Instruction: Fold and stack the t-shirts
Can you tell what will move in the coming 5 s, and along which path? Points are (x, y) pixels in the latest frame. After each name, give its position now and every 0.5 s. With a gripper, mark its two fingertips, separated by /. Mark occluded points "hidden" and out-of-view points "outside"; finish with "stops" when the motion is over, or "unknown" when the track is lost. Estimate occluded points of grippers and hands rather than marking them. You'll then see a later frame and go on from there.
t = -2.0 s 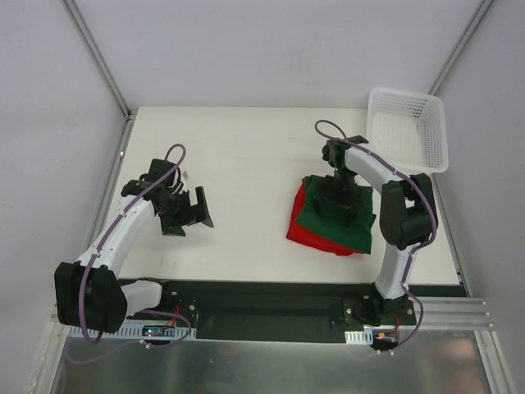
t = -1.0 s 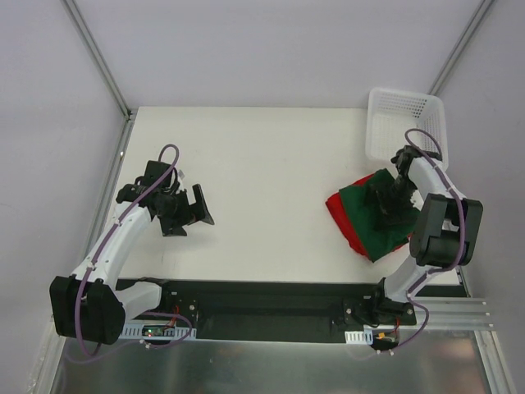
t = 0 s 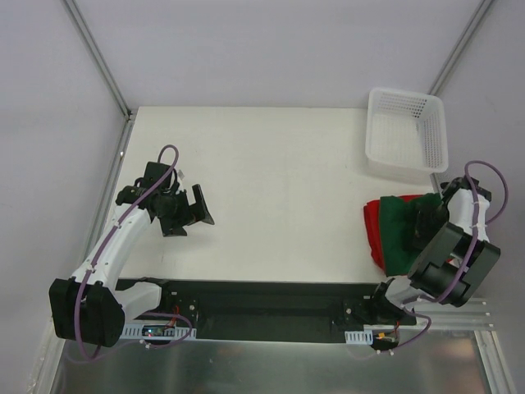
folded red t-shirt: (406, 233) (411, 237) (411, 238) stops
robot's right gripper: (409, 223)/(406, 248) (415, 230)/(407, 255) (425, 218)/(417, 245) (418, 186)/(431, 213) (410, 207)/(430, 230) (411, 217)/(426, 243) (416, 227)/(429, 253) (417, 234)/(429, 259) (423, 216)/(438, 242) (387, 189)/(412, 206) (377, 201)/(402, 217)

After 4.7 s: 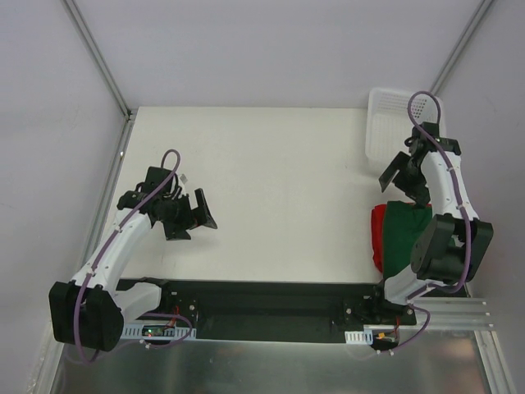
robot's left gripper: (191, 236)/(216, 226) (191, 238)/(216, 227) (190, 238)/(216, 228) (191, 238)/(216, 228) (192, 239)/(216, 228) (192, 240)/(216, 228) (193, 240)/(218, 230) (199, 244)/(224, 236) (199, 247)/(224, 239) (198, 246)/(224, 238) (201, 249)/(227, 242)
robot's right gripper: (385, 191)/(411, 208) (370, 200)/(395, 215) (363, 198)/(389, 211) (396, 178)/(422, 194) (405, 189)/(429, 205) (405, 194)/(429, 210) (413, 207)/(441, 224) (422, 245)/(449, 264) (417, 258)/(440, 278) (426, 243)/(450, 264) (444, 251)/(467, 274)

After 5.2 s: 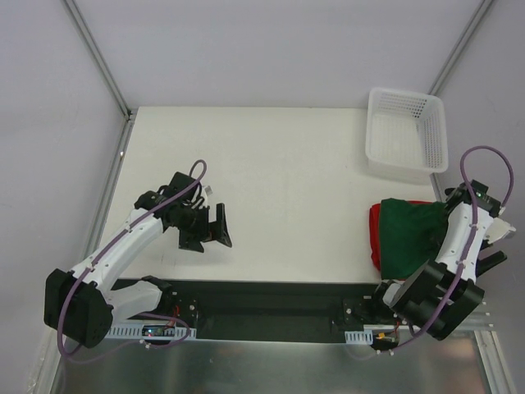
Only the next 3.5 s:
robot's right gripper: (446, 261)/(468, 285) (445, 270)/(464, 293) (442, 275)/(462, 297) (439, 219)/(460, 246) (393, 193)/(419, 209) (383, 191)/(410, 204) (366, 200)/(392, 211) (360, 183)/(389, 192)

